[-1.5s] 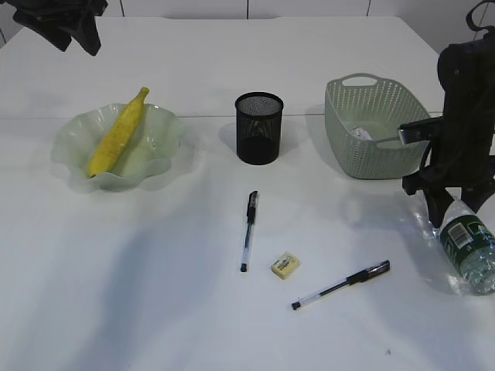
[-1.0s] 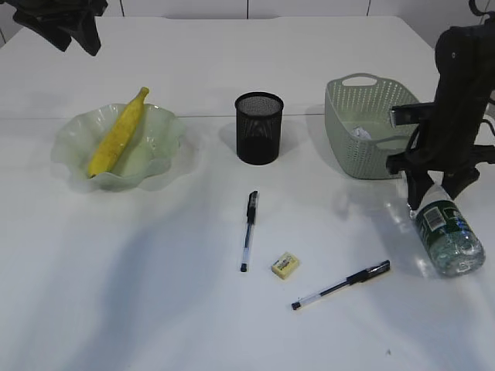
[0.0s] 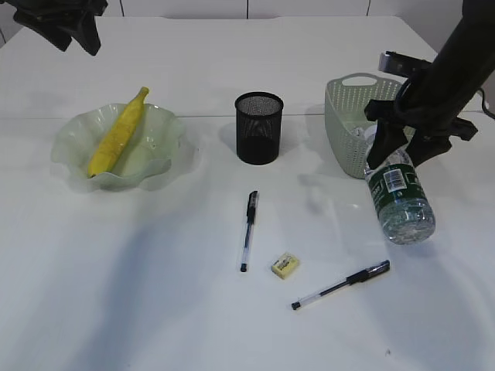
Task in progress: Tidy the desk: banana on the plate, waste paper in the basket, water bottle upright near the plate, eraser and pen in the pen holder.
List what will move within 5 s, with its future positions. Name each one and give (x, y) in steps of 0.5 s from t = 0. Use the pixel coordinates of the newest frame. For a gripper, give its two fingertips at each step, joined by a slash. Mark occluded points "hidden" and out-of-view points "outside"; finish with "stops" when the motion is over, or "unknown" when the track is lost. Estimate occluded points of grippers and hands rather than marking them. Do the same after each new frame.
clear water bottle with green label: (398, 191) (365, 151) (333, 111) (305, 75) (296, 53) (289, 32) (288, 23) (288, 18) (287, 14) (285, 12) (283, 12)
robot's left gripper: (82, 50)/(107, 54) (82, 50)/(107, 54) (82, 50)/(107, 54) (82, 50)/(107, 54) (83, 50)/(107, 54) (83, 51)/(106, 54) (84, 51)/(106, 54) (84, 51)/(107, 54) (90, 51)/(112, 54) (85, 49)/(105, 55) (104, 30)/(131, 35)
robot's right gripper: (371, 164)/(395, 169) (355, 128)/(377, 134) (319, 89)/(337, 101) (289, 35)/(300, 49) (283, 13)/(291, 19) outside outside outside outside outside outside

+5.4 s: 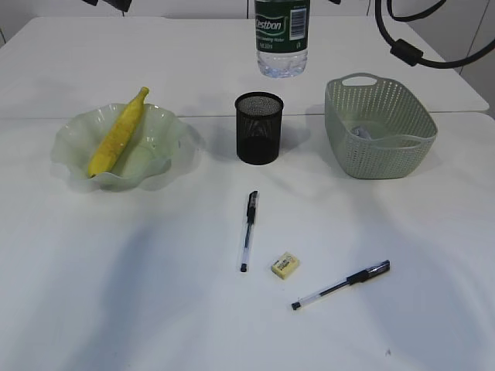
robot's left gripper: outside/(139, 4) outside outside outside outside outside outside outside outside outside (81, 2)/(92, 13)

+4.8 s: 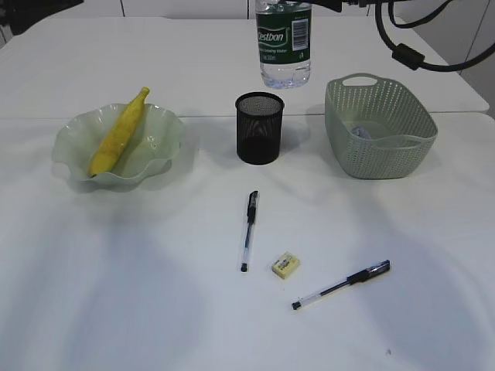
clear water bottle with green label: (284, 22) (282, 17) (281, 12) (261, 9) (222, 17) (217, 19) (216, 21) (217, 21) (217, 21) (215, 23) (212, 27)
robot's left gripper: outside (89, 30)/(100, 43) (130, 57)/(141, 76) (133, 57)/(144, 75) (134, 60)/(145, 73) (181, 69)/(190, 84) (181, 69)/(190, 85) (181, 69)/(190, 85) (181, 69)/(190, 85) (179, 33)/(190, 49) (199, 31)/(215, 47)

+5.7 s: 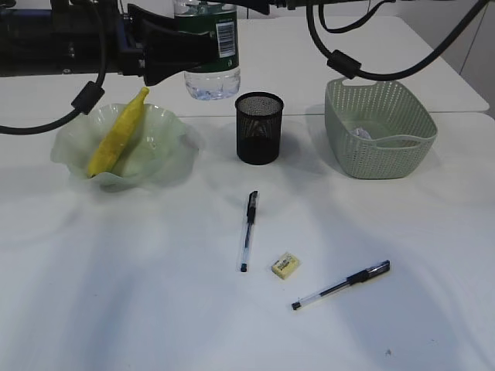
robot's left gripper: (208, 34)/(224, 49) (221, 11)/(238, 24) (228, 13)/(247, 26) (228, 14)/(245, 26) (229, 15)/(243, 25) (229, 15)/(243, 24) (229, 15)/(243, 24) (229, 15)/(243, 24) (230, 15)/(243, 24) (230, 19)/(242, 28) (231, 27)/(243, 37)

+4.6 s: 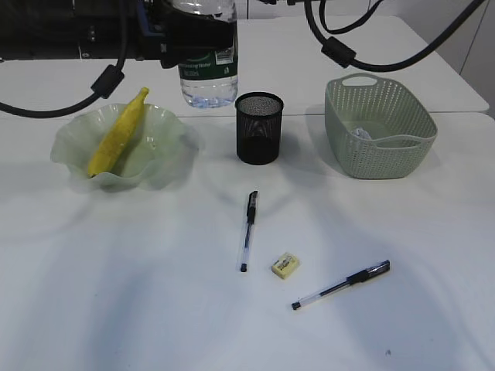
clear water bottle with green label: (207, 39) (207, 42) (207, 40) (206, 37) (194, 34) (174, 33) (147, 34) (127, 32) (111, 29) hidden hidden
robot's left gripper: (230, 23)/(243, 33) (231, 27)/(243, 37) (232, 20)/(244, 31) (233, 21)/(244, 30) (218, 17)/(230, 25) (198, 23)/(210, 28) (169, 27)/(181, 33) (131, 22)/(140, 27) (128, 20)/(137, 26) (104, 25)/(117, 35) (27, 38)/(43, 49)
robot's right gripper: outside outside outside outside (197, 0)/(214, 6) outside/(217, 4) (204, 6)/(224, 8) outside outside outside outside

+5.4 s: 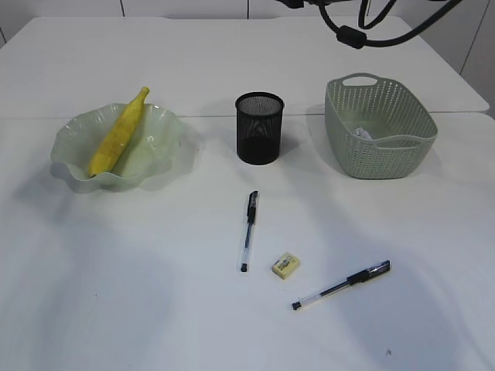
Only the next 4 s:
clear water bottle with green label: hidden hidden (2, 89) (9, 71) (14, 57) (14, 59) (15, 70) (15, 79) (15, 70)
robot's left gripper: outside/(0, 51) outside outside/(1, 81) (25, 59)/(36, 63) (26, 56)/(35, 62) (26, 58)/(35, 63) (30, 75)/(38, 83) (33, 101)/(39, 110) (24, 61)/(35, 70)

